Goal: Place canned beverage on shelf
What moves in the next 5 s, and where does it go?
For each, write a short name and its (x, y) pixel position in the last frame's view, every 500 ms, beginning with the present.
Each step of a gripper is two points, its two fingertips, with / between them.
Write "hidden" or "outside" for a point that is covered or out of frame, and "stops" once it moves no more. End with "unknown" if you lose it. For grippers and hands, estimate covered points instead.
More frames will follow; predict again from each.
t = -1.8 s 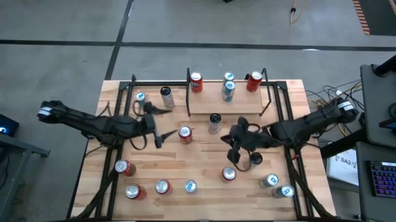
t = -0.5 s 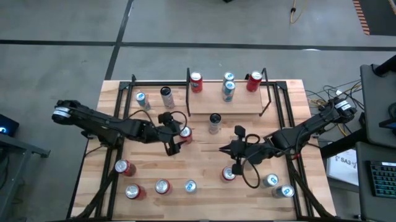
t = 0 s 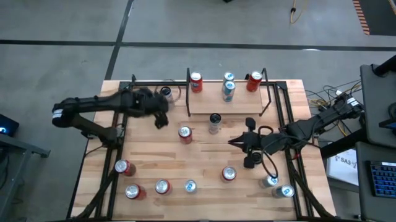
robot's left gripper: (156, 100)/(164, 113) (154, 94)/(158, 109) (135, 86)/(145, 96) (135, 91)/(146, 100) (134, 94)/(145, 103) (138, 91)/(148, 100) (138, 92)/(149, 100) (147, 114)/(157, 123) (148, 147)/(157, 158) (123, 161)/(136, 169) (113, 160)/(128, 167)

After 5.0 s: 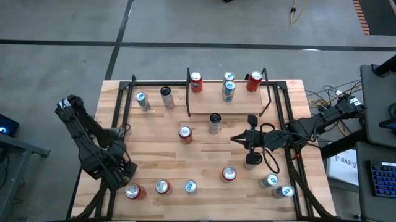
red soda can: hidden hidden hidden hidden (138, 159) (161, 147) (193, 153) (203, 155) (206, 154) (208, 150) (209, 147)
robot's left gripper: (113, 160)/(128, 167) (114, 161)/(129, 167) (118, 164)/(133, 170) (120, 166)/(131, 171) (123, 158)/(134, 164) (149, 137)/(157, 146) (192, 145)/(187, 160) (204, 148)/(196, 159) (205, 145)/(196, 156) (208, 141)/(201, 152) (209, 140)/(201, 152)
robot's right gripper: (231, 139)/(231, 139) (231, 139)/(231, 139) (231, 139)/(231, 139) (230, 139)/(231, 139) (230, 139)/(230, 139) (230, 139)/(230, 139) (230, 142)/(230, 142) (225, 147)/(225, 144) (215, 159)/(216, 142) (205, 156)/(207, 138) (205, 153)/(206, 139)

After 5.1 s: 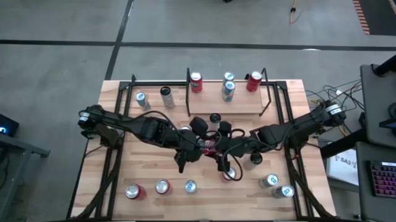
red soda can: (209, 147) (217, 136) (224, 123) (218, 123) (214, 125) (214, 125) (206, 125) (169, 163) (170, 164) (187, 152) (207, 143)
robot's left gripper: (209, 140)/(201, 151) (208, 135)/(199, 151) (201, 118)/(200, 137) (207, 118)/(211, 137) (210, 116)/(216, 133) (213, 117)/(219, 131) (206, 115)/(210, 131) (170, 161)/(158, 174) (165, 165)/(152, 177) (195, 134)/(191, 151) (213, 136)/(210, 151)
robot's right gripper: (206, 152)/(207, 138) (209, 147)/(211, 133) (219, 125)/(228, 114) (211, 126)/(220, 115) (207, 126)/(216, 116) (207, 125)/(217, 115) (207, 132)/(220, 117) (216, 148)/(227, 130) (215, 151)/(225, 133) (211, 156)/(218, 136) (209, 152)/(215, 133)

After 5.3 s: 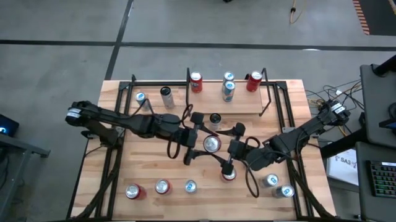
red soda can: (212, 144) (212, 142) (213, 131) (214, 119) (229, 109) (239, 105) (244, 101) stops
robot's left gripper: (218, 137)/(213, 153) (218, 135)/(213, 154) (215, 129)/(212, 148) (207, 123)/(204, 144) (189, 124)/(186, 144) (164, 116)/(163, 137) (154, 114)/(154, 135) (153, 108)/(155, 128) stops
robot's right gripper: (209, 151)/(216, 132) (209, 146)/(213, 133) (207, 139)/(213, 126) (208, 126)/(215, 114) (223, 111)/(231, 102) (240, 106)/(250, 102) (238, 102)/(248, 99) (236, 102)/(246, 100) (236, 103)/(246, 101) (236, 102)/(247, 101) (236, 100)/(249, 100)

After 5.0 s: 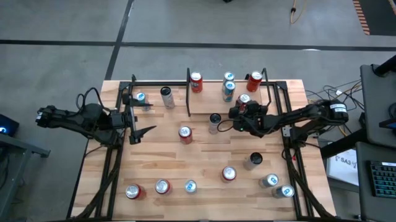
robot's left gripper: (153, 106)/(156, 125) (154, 106)/(157, 125) (158, 108)/(160, 127) (158, 108)/(161, 127) (167, 112)/(169, 131) (165, 104)/(170, 122) stops
robot's right gripper: (236, 100)/(249, 100) (239, 96)/(252, 95) (230, 100)/(238, 96) (243, 112)/(244, 111) (248, 123)/(248, 123) (249, 113)/(249, 113) (248, 102)/(248, 101) (244, 96)/(244, 96) (243, 96)/(243, 95) (242, 94)/(243, 93) (242, 103)/(242, 103)

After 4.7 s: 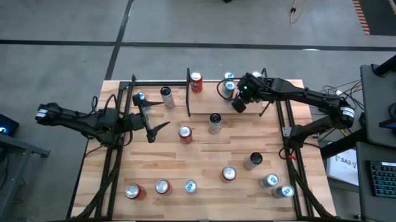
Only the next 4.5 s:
robot's right gripper: (240, 95)/(240, 95) (246, 100)/(246, 100) (241, 101)/(242, 101) (241, 96)/(241, 96) (247, 100)/(247, 100) (246, 99)/(246, 99) (247, 93)/(247, 93) (242, 87)/(242, 87) (242, 92)/(242, 92) (244, 94)/(244, 94)

